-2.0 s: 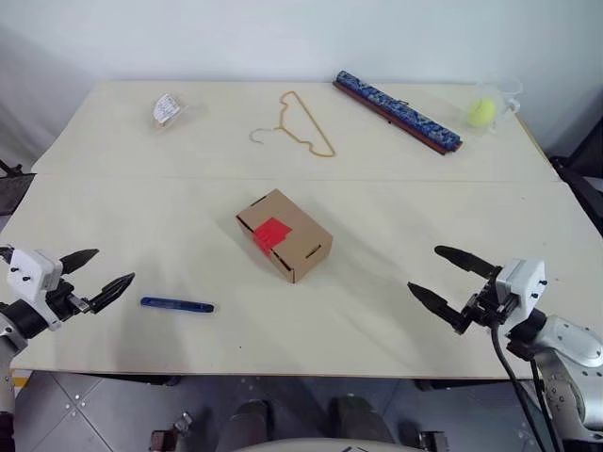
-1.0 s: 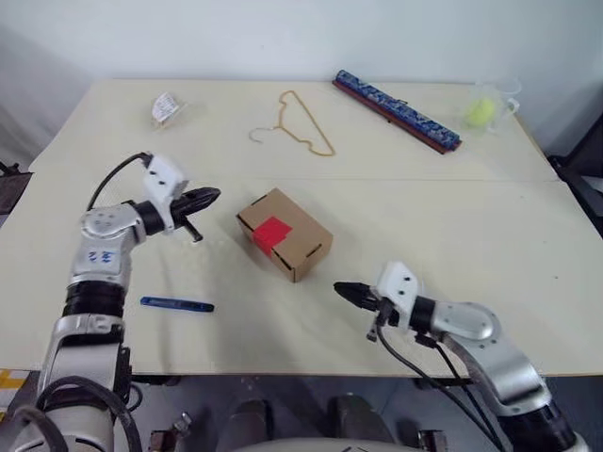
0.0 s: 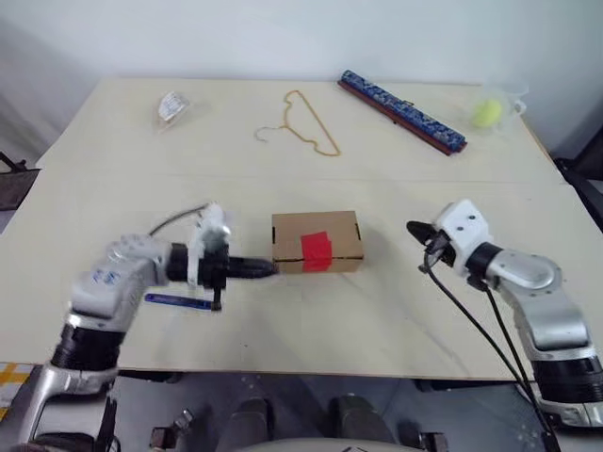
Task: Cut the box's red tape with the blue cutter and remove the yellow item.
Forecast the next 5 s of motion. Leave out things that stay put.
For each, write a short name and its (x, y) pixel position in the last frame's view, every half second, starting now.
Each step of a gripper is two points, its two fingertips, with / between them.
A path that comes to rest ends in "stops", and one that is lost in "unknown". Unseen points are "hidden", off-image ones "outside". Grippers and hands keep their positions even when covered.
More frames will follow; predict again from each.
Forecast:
cardboard box with red tape: (317, 242) (320, 242) (335, 248) (367, 256) (365, 256) (364, 256) (362, 256) (357, 256) stops
blue utility cutter: (179, 304) (187, 297) (187, 297) (187, 297) (187, 297) (187, 297) (185, 298) (180, 300) (180, 300) (180, 300) (249, 319)
left gripper: (278, 266)/(278, 270) (287, 194)/(289, 197) (297, 251)/(297, 255) (340, 279)/(341, 282) (239, 271)/(245, 290) (137, 264)/(149, 297) (115, 256)/(123, 297) (175, 271)/(171, 305) (175, 288)/(172, 305) (175, 295)/(173, 305) (243, 315)/(240, 323)
right gripper: (408, 223)/(407, 226) (326, 284)/(325, 287) (368, 257)/(367, 260) (394, 240)/(393, 244) (387, 263)/(390, 296) (379, 286)/(386, 349) (379, 293)/(384, 369) (387, 281)/(387, 351) (389, 278)/(386, 346) (388, 275)/(384, 341) (394, 292)/(390, 352)

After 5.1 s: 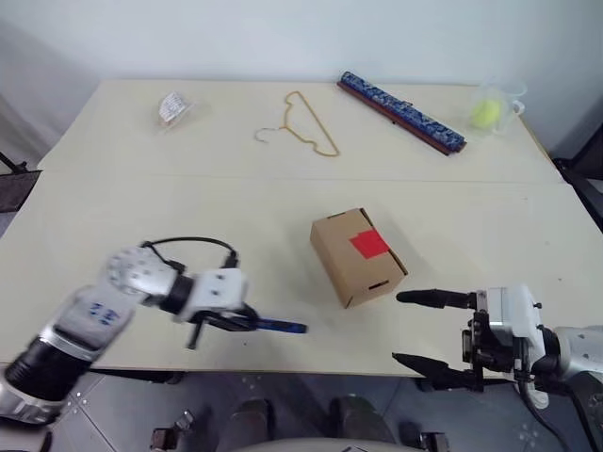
cardboard box with red tape: (357, 256) (361, 256) (369, 256) stops
blue utility cutter: (267, 324) (324, 327) (338, 330) (341, 329) (342, 325) (353, 314) (385, 299) (397, 299) stops
left gripper: (260, 319)/(257, 328) (314, 323)/(313, 332) (322, 326)/(321, 333) (325, 326)/(324, 333) (328, 322)/(327, 329) (339, 306)/(337, 314) (368, 289)/(366, 297) (380, 289)/(378, 296) (382, 289)/(380, 297) (380, 289)/(378, 297) (373, 287)/(371, 300)
right gripper: (396, 297)/(392, 355) (371, 327)/(372, 338) (353, 325)/(354, 331) (340, 324)/(341, 331) (344, 311)/(343, 324) (394, 289)/(386, 312) (391, 297)/(378, 315) (382, 297)/(373, 308) (384, 293)/(381, 297) stops

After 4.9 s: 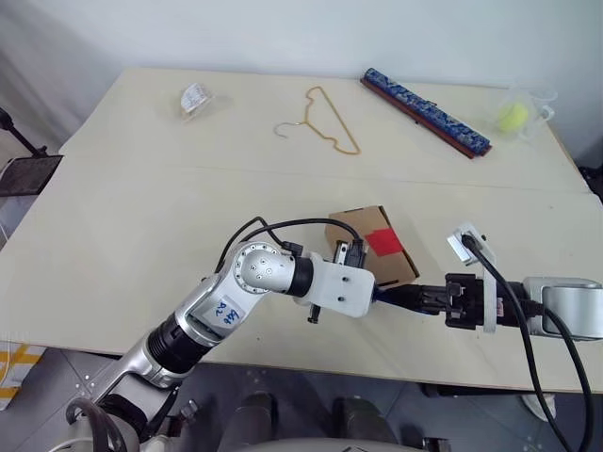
blue utility cutter: (398, 300) (404, 300) (461, 290) (483, 261) (457, 230) (447, 231) (437, 231) (435, 231) (433, 230) (431, 237) (437, 254)
left gripper: (379, 289)/(377, 297) (352, 280)/(348, 315) (301, 252)/(301, 274) (349, 222)/(350, 226) (367, 228)/(367, 232) stops
right gripper: (382, 293)/(379, 297) (399, 295)/(397, 300) (463, 286)/(461, 291) (484, 258)/(483, 264) (455, 227)/(453, 233) (440, 228)/(438, 233) (428, 227)/(426, 232) (426, 226)/(424, 231) (424, 224)/(422, 230) (422, 232)/(420, 237) (431, 250)/(430, 255)

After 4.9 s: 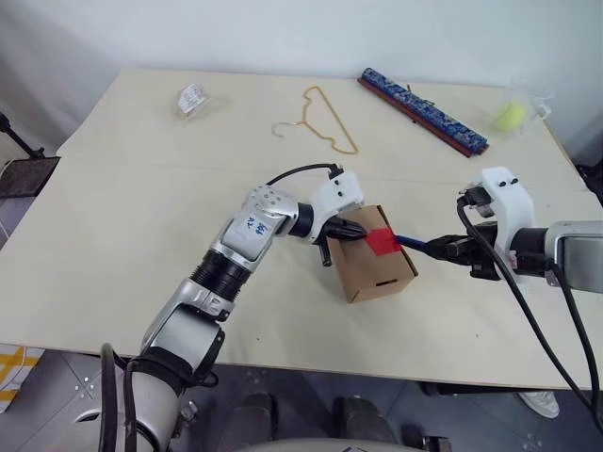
cardboard box with red tape: (370, 253) (373, 254) (374, 254) (365, 250) (358, 250) (359, 250) (354, 253) (341, 259) stops
blue utility cutter: (431, 249) (462, 276) (498, 236) (512, 261) (506, 275) (505, 278) (505, 278) (508, 280) (511, 282) stops
left gripper: (367, 232)/(367, 235) (371, 232)/(371, 235) (350, 206)/(350, 210) (289, 237)/(289, 241) (278, 253)/(278, 257) (305, 255)/(305, 259) (314, 255)/(314, 258) (295, 256)/(295, 259) (310, 242)/(310, 246) (325, 245)/(325, 249) (339, 248)/(339, 252)
right gripper: (425, 245)/(423, 250) (457, 272)/(456, 277) (498, 234)/(497, 239) (517, 262)/(513, 267) (507, 240)/(492, 256) (440, 240)/(431, 250) (402, 252)/(400, 256) (409, 246)/(404, 253) (407, 242)/(397, 252) (394, 252)/(387, 259) (380, 262)/(377, 266)

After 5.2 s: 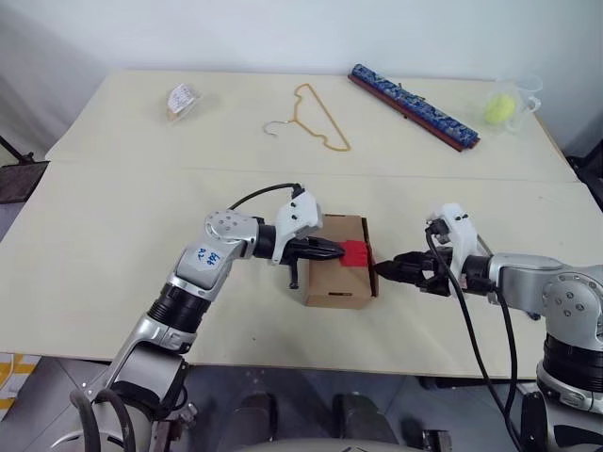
blue utility cutter: (513, 282) (511, 282) (510, 282) (510, 282) hidden (510, 282) hidden (510, 282) (510, 282) (510, 282) (500, 278)
right gripper: (375, 266)/(373, 268) (371, 262)/(370, 265) (368, 257)/(367, 261) (376, 260)/(375, 264) (392, 267)/(391, 270) (387, 261)/(386, 264) (373, 259)/(373, 262) (374, 261)/(373, 263) (380, 260)/(380, 263) (374, 265)/(373, 267) (358, 263)/(358, 266)

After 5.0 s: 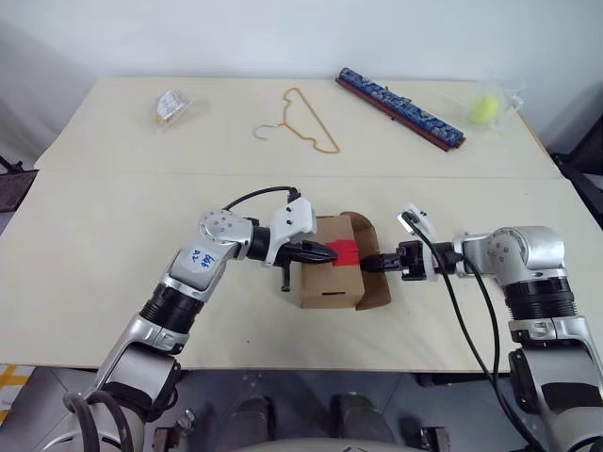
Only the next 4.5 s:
cardboard box with red tape: (340, 262) (341, 263) (393, 251) (429, 233) (426, 233) (421, 232) (416, 230) (417, 229) (427, 232) (432, 234)
blue utility cutter: (500, 278) (503, 279) (525, 290) (524, 289) (521, 287) (518, 284) (515, 282) (515, 282) (518, 284) (519, 285)
left gripper: (337, 254)/(337, 258) (338, 254)/(338, 258) (374, 247)/(374, 250) (389, 243)/(389, 246) (392, 237)/(392, 241) (397, 229)/(397, 232) (402, 220)/(402, 223) (406, 215)/(406, 219) (402, 218)/(402, 222) (394, 219)/(394, 223)
right gripper: (358, 263)/(358, 266) (359, 268)/(359, 272) (409, 256)/(409, 260) (440, 229)/(440, 232) (440, 225)/(440, 228) (435, 223)/(435, 226) (430, 220)/(430, 223) (434, 220)/(434, 223) (458, 226)/(458, 229) (467, 229)/(467, 233)

